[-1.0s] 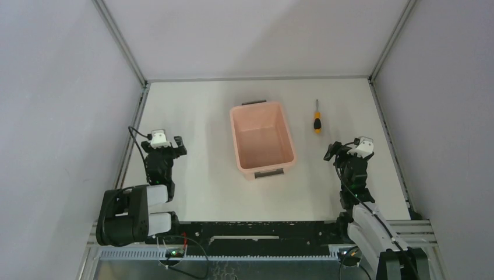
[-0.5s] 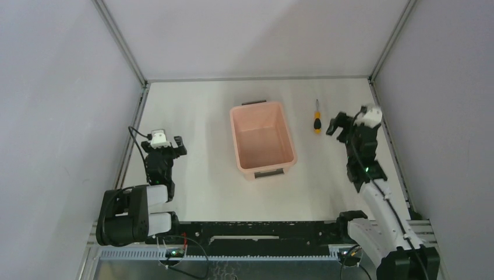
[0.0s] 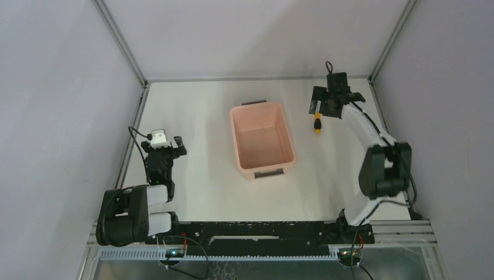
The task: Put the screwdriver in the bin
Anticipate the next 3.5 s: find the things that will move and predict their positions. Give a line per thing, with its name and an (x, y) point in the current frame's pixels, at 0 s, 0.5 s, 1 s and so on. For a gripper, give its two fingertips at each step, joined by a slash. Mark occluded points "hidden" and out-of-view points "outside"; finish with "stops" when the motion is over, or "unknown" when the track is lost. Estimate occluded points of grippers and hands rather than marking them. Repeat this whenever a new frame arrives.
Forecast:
yellow and black screwdriver: (317, 118) (318, 118) (320, 118) (314, 108) (264, 132) (263, 150) hidden (262, 150)
right gripper: (312, 112)/(337, 116) (313, 120)/(329, 122) (317, 125)/(324, 125) (310, 117)/(318, 117) (262, 141)/(269, 140) (260, 162)/(269, 161) (255, 157)/(274, 156) (270, 133)/(293, 135)

